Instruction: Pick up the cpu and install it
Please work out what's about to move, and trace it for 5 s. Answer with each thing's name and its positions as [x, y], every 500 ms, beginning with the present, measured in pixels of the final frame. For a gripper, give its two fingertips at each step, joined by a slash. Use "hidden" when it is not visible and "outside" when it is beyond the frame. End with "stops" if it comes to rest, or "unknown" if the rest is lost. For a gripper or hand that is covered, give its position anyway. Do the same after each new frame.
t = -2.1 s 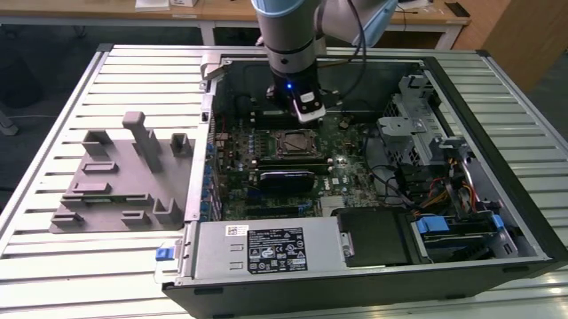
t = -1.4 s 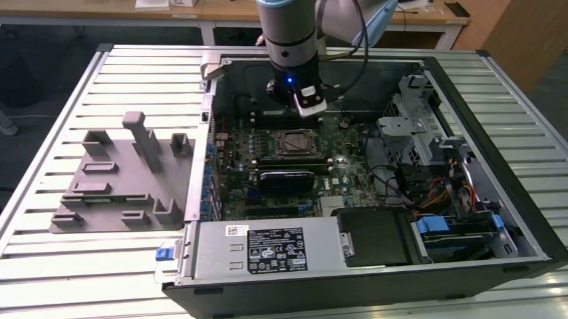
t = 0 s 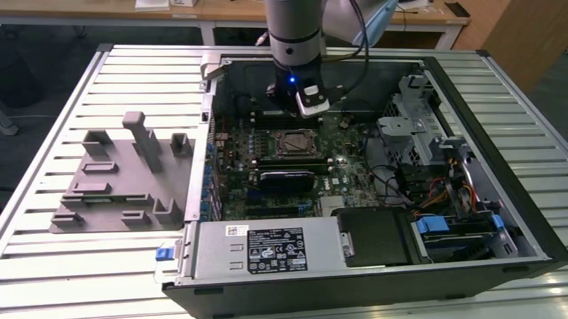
gripper: [301, 126]/[301, 126] [299, 129]/[299, 129] [298, 133]/[297, 133] [296, 136]/[296, 136] stops

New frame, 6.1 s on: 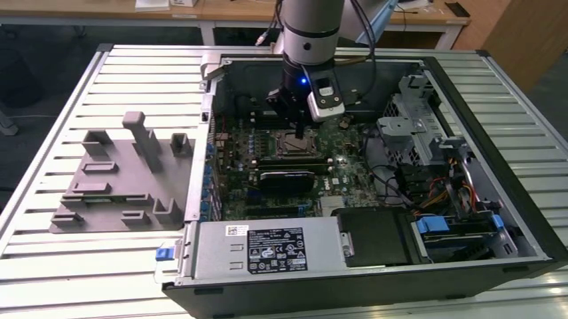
gripper: [299, 138]/[299, 138] [299, 138]/[299, 138] [299, 138]/[299, 138] [299, 137]/[299, 137] [299, 136]/[299, 136] [300, 137]/[299, 137] [300, 140]/[300, 140] [301, 144]/[300, 144] [301, 148]/[301, 148] [300, 149]/[300, 149] [297, 149]/[297, 149]

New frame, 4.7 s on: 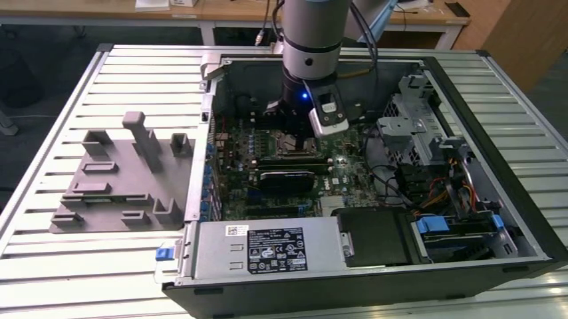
gripper: [299, 150]/[299, 150] [295, 149]/[295, 149] [292, 150]/[292, 150] [292, 152]/[291, 152] [291, 152]/[290, 152] [290, 152]/[289, 152] [289, 153]/[289, 153] [288, 153]/[288, 153] [286, 154]/[286, 154] [285, 156]/[284, 156] [281, 156]/[281, 156]

